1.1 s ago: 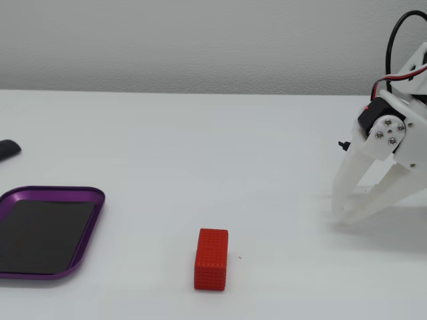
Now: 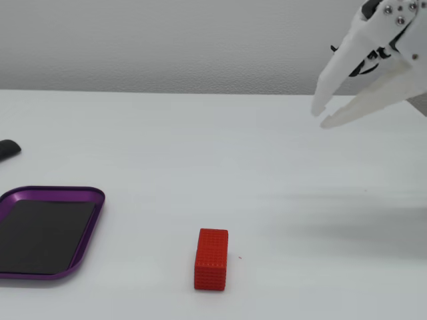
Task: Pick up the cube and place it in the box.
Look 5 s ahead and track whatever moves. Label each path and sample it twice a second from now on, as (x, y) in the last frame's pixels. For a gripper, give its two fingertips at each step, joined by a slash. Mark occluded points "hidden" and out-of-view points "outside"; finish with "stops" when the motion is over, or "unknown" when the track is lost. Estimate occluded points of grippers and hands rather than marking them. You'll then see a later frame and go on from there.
red block: (211, 259) (211, 259) (211, 259) (211, 259) (241, 257) (236, 207) (181, 179) (127, 151) (86, 183) (44, 215) (37, 231)
white robot gripper: (316, 115)/(322, 126) (261, 200)/(290, 205) (158, 219)/(254, 242) (169, 258)/(257, 279) (216, 266)/(261, 270) (211, 223)/(250, 229) (159, 192)/(192, 205) (108, 162)/(135, 180) (78, 175)/(107, 190) (49, 189)/(79, 199) outside

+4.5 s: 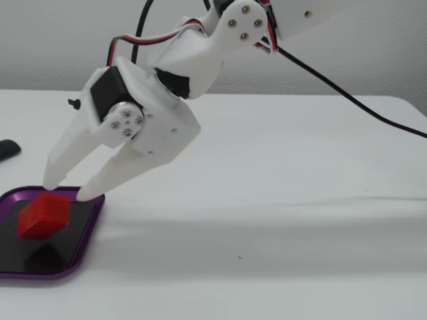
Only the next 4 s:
red block: (44, 215) (37, 231) (30, 246) (27, 253) stops
white robot gripper: (49, 189)/(79, 199) outside outside outside outside (336, 219)/(344, 225) stops

